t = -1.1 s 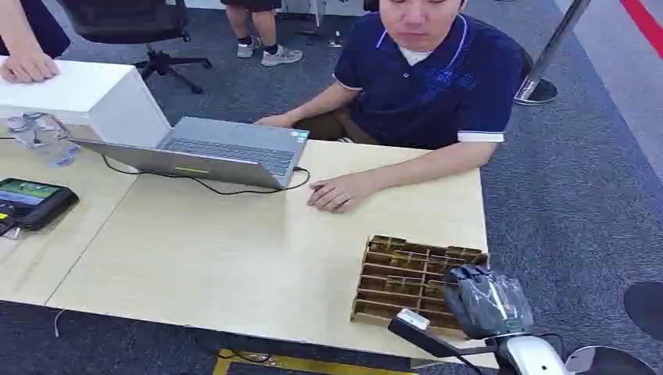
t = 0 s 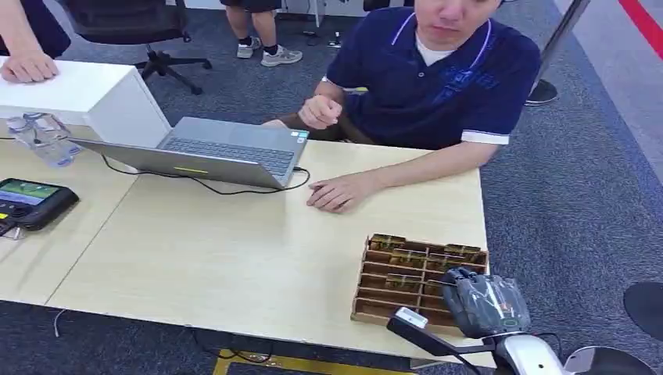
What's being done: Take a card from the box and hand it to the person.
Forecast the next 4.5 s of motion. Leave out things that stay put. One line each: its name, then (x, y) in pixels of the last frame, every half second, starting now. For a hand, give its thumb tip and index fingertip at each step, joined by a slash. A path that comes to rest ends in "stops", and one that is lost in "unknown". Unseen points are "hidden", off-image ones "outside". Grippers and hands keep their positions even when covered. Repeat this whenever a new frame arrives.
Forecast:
gold printed card: (444, 288) (444, 288) (467, 266) (481, 245) (473, 229) (453, 183) (441, 167) (434, 157) hidden hidden
brown divided cardboard box: (420, 287) (420, 287) (425, 267) stops
five-fingered robot hand: (446, 289)/(445, 277) (446, 289)/(446, 277) (471, 270)/(472, 258) (492, 253)/(492, 242) (492, 237)/(495, 228) (477, 194)/(483, 183) (453, 183)/(470, 172) (460, 183)/(481, 169) (515, 197)/(530, 177) (559, 208)/(569, 183)
seated person's hand, image left: (339, 109)/(333, 120) (342, 167)/(318, 186) (352, 163)/(316, 177) (398, 178)/(366, 199) (426, 197)/(396, 235) (428, 185)/(422, 226) (423, 170)/(421, 193) (411, 158)/(409, 169) (388, 149)/(381, 156) (369, 142)/(359, 145)
seated person's hand, image right: (311, 185)/(308, 203) (312, 185)/(307, 203) (312, 185)/(307, 203) (334, 196)/(331, 213) (346, 206)/(356, 223) (344, 211)/(360, 230) (342, 210)/(357, 229) (341, 206)/(352, 223) (341, 199)/(342, 209) (342, 194)/(335, 198)

